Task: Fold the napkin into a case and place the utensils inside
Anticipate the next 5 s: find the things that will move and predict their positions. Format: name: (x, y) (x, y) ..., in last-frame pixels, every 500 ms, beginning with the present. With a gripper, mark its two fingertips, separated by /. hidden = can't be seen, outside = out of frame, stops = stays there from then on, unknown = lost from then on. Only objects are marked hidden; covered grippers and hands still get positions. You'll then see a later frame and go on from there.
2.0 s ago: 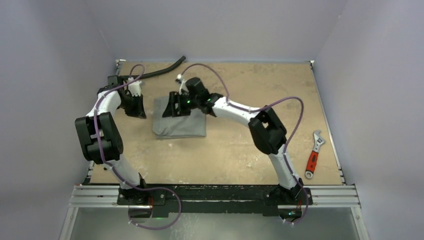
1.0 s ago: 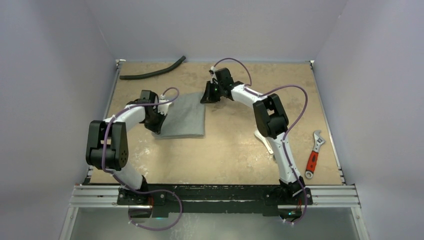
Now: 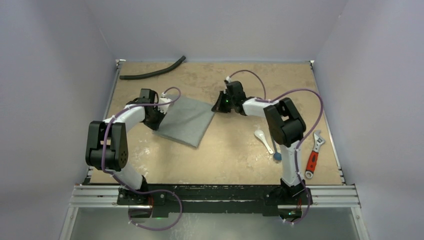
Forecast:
grey cloth napkin: (185, 120) (195, 125) stops
robot's left gripper: (157, 128)/(158, 129) (170, 106)/(174, 109) (169, 113)/(173, 114) (164, 113)/(167, 114) (164, 115)/(168, 116) stops
robot's right gripper: (213, 109)/(213, 109) (225, 117)/(225, 117) (195, 79)/(204, 77) (188, 99)/(195, 95) (191, 99)/(194, 97) (193, 97)/(193, 97) (192, 94)/(193, 92) (191, 95)/(195, 91) (191, 98)/(195, 95) (193, 95)/(193, 95) (195, 97)/(195, 97)

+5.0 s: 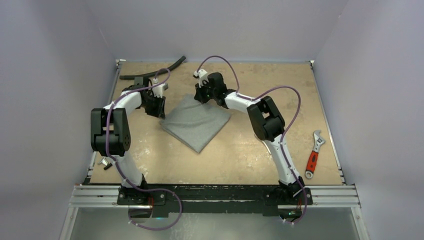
robot's left gripper: (162, 117)/(165, 117) (162, 117)/(165, 118) (162, 117)/(165, 118) (162, 117)/(165, 118) (161, 116)/(164, 117) (161, 116)/(164, 117) (161, 117)/(164, 117) (160, 112)/(163, 113) (161, 111)/(164, 112) (162, 107)/(166, 108) (177, 116)/(179, 117)
robot's right gripper: (195, 97)/(195, 97) (193, 94)/(193, 94) (197, 104)/(197, 104) (198, 116)/(198, 116) (198, 115)/(198, 115) (201, 124)/(201, 124) (197, 132)/(197, 132) (196, 140)/(196, 140) (197, 146)/(200, 142) (199, 140)/(201, 137) (212, 122)/(212, 122)

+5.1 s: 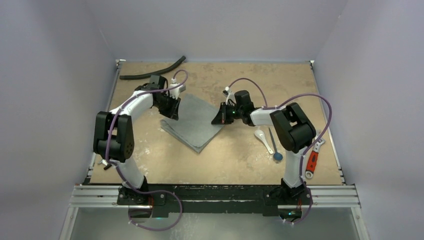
robot's left gripper: (176, 118)/(178, 119) (169, 121)/(171, 122) (163, 124)/(165, 125) (161, 123)/(163, 124) (165, 115)/(167, 116) (165, 124)/(166, 124) (164, 126)/(166, 127) (161, 109)/(164, 111) (159, 98)/(165, 101) (150, 85)/(165, 95) (162, 125)/(165, 143)
robot's right gripper: (212, 122)/(212, 122) (215, 121)/(215, 121) (216, 121)/(216, 121) (217, 121)/(217, 121) (218, 115)/(218, 115) (221, 118)/(221, 118) (222, 116)/(222, 116) (214, 108)/(214, 108) (201, 139)/(201, 139) (204, 143)/(204, 143) (205, 127)/(209, 125)

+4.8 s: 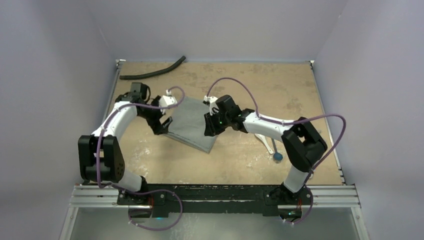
robot's left gripper: (161, 117)/(168, 132) (166, 124)/(164, 143) (169, 129)/(164, 144) (172, 132)/(167, 144) (177, 134)/(173, 144) (179, 131)/(177, 139) (177, 135)/(177, 136) (174, 138)/(174, 139) (170, 139)/(170, 140) stops
robot's right gripper: (205, 134)/(208, 132) (201, 129)/(204, 128) (200, 143)/(200, 142) (207, 142)/(207, 142) (213, 140)/(213, 140) (213, 140)/(214, 140) (212, 137)/(214, 136) (209, 127)/(218, 115) (212, 148)/(218, 130) (206, 158)/(207, 138) (204, 154)/(204, 136)

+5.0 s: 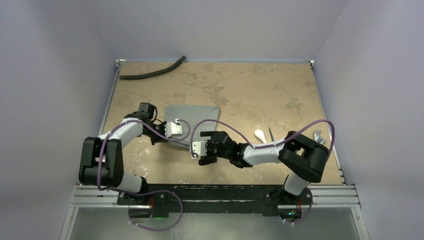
grey cloth napkin: (190, 127) (190, 126) (188, 125) (186, 123) (187, 132) (182, 160) (186, 155) (192, 136) (194, 130) stops
robot's left gripper: (167, 140)/(167, 141) (166, 140)/(166, 141) (164, 135)/(164, 136) (163, 135)/(163, 136) (160, 135)/(160, 136) (159, 135)/(159, 136) (169, 130)/(169, 131) (172, 96)/(183, 106) (178, 96)/(183, 102) (182, 106)/(184, 108) (186, 99)/(187, 100)
robot's right gripper: (203, 154)/(204, 135) (201, 149)/(202, 133) (198, 147)/(199, 135) (200, 140)/(200, 140) (198, 138)/(198, 138) (196, 165)/(196, 165) (208, 136)/(208, 136) (216, 116)/(216, 116) (218, 115)/(223, 110) (206, 94)/(210, 91) (220, 108)/(223, 108)

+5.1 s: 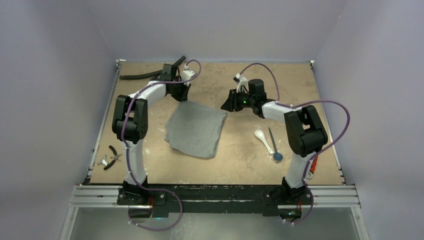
grey cloth napkin: (195, 130) (195, 130) (195, 130) (195, 130) (197, 128) (199, 126) (199, 126) (200, 127) (200, 132) (197, 141) (197, 141)
robot's left gripper: (186, 98)/(187, 99) (185, 87)/(191, 92) (197, 93)/(202, 97) (205, 99)/(209, 103) (206, 101)/(209, 104) (193, 89)/(199, 95) (178, 105)/(183, 107) (180, 104)/(184, 105) (192, 107)/(193, 108) (200, 115)/(200, 116) (201, 111)/(202, 112)
robot's right gripper: (221, 108)/(224, 107) (222, 111)/(228, 111) (222, 114)/(227, 114) (224, 113)/(225, 113) (225, 107)/(225, 107) (228, 103)/(234, 103) (201, 85)/(204, 84) (192, 95)/(194, 94) (205, 110)/(207, 109) (212, 108)/(215, 108) (209, 107)/(211, 107)

